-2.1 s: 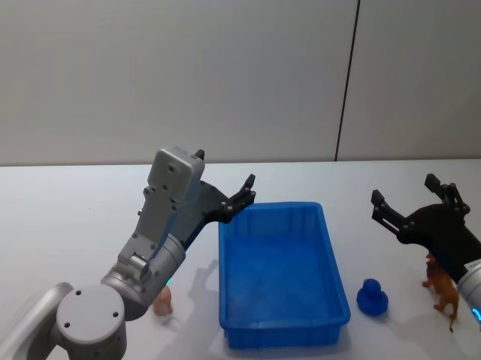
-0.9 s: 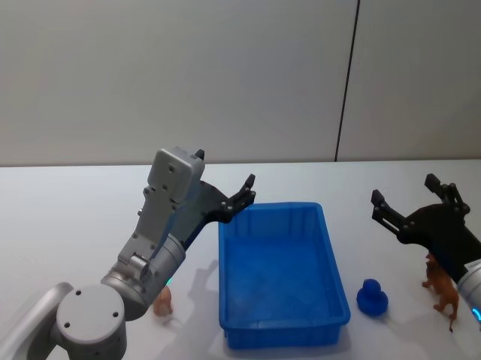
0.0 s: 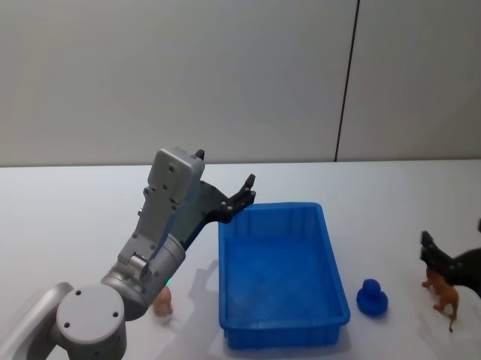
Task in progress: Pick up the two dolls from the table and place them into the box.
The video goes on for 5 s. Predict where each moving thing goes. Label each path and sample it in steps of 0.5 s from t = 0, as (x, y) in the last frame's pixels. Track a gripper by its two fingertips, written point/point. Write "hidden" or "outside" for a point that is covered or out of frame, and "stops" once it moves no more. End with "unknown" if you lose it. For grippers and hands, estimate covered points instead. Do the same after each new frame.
brown toy lion: (441, 283) (441, 283) (441, 283) (441, 283) (441, 283) (434, 272) (427, 269) (426, 243) (401, 206) (357, 177) (306, 193)
robot's right gripper: (429, 241)/outside (472, 265)/outside (459, 276)/outside (435, 284)/outside (419, 288)/(465, 279) (412, 284)/(445, 277) (419, 281)/(432, 278) (420, 256)/(433, 253) (395, 211)/(409, 208) (346, 188)/(359, 183) (297, 199)/(309, 193)

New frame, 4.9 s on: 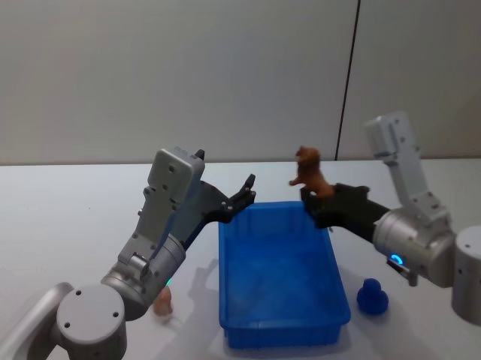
brown toy lion: (314, 178) (274, 255) (264, 259) stops
robot's right gripper: (304, 195)/(316, 190) (274, 210)/(298, 197) (262, 216)/(300, 196) (302, 208)/(342, 189) (348, 234)/(391, 216) (379, 273)/(424, 255) (390, 306)/(435, 290) (379, 310)/(421, 293) (359, 306)/(399, 290) (347, 306)/(384, 290) (351, 303)/(372, 294)

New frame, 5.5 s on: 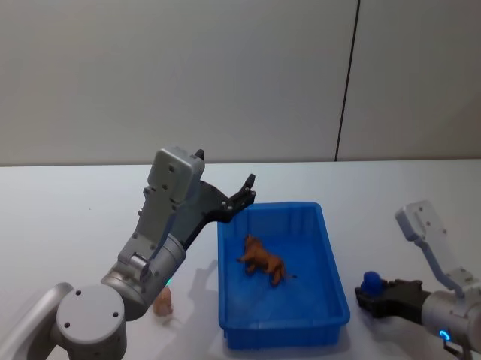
blue rubber duck: (373, 290) (357, 248) (342, 205) (320, 191) (309, 249) (302, 302) (302, 313) stops
robot's left gripper: (202, 151)/(250, 176) (202, 151)/(250, 176) (202, 151)/(250, 176) (202, 151)/(250, 176) (202, 151)/(250, 176) (202, 151)/(250, 176) (202, 151)/(250, 176) (202, 151)/(250, 176) (202, 151)/(250, 176) (196, 157)/(244, 182) (165, 187)/(213, 210)
robot's right gripper: (361, 293)/(379, 285) (369, 255)/(384, 249) (342, 201)/(353, 195) (311, 195)/(319, 190) (305, 226)/(314, 220) (296, 252)/(322, 236) (298, 251)/(334, 230) (332, 222)/(370, 209) (391, 216)/(429, 213) (420, 216)/(458, 218) (429, 216)/(467, 219)

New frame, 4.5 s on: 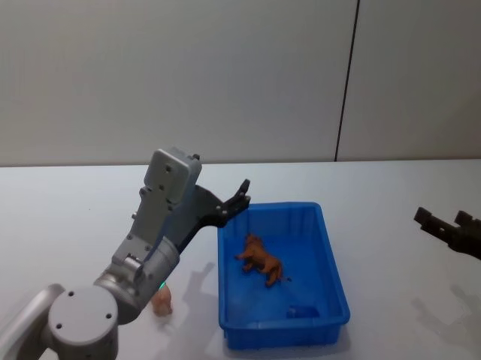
robot's left gripper: (196, 157)/(244, 182) (165, 187)/(213, 210) (139, 227)/(188, 247) (126, 257)/(174, 270) (130, 267)/(178, 275) (131, 273)/(178, 278) (134, 275)/(181, 279) (136, 276)/(182, 279) (137, 278)/(183, 282) (143, 280)/(179, 283) (152, 282)/(170, 283)
robot's right gripper: (420, 216)/(458, 218) (429, 216)/(467, 219) stops

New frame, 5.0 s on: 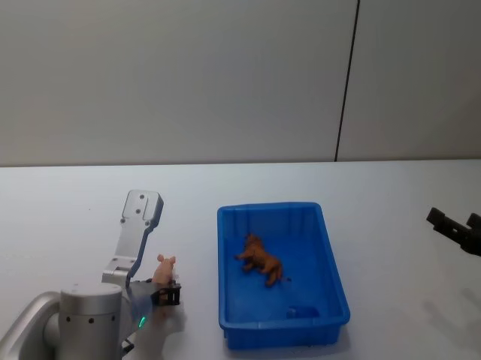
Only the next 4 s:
pink toy pig: (162, 285) (165, 249) (168, 214) (200, 185) (240, 181) (271, 207) (286, 253) (288, 269) (287, 271)
robot's left gripper: (152, 282)/(170, 283) (150, 258)/(167, 260) (160, 212)/(177, 215) (192, 181)/(209, 186) (234, 179)/(249, 185) (270, 202)/(284, 209) (281, 212)/(297, 221) (277, 209)/(308, 229) (260, 179)/(297, 201)

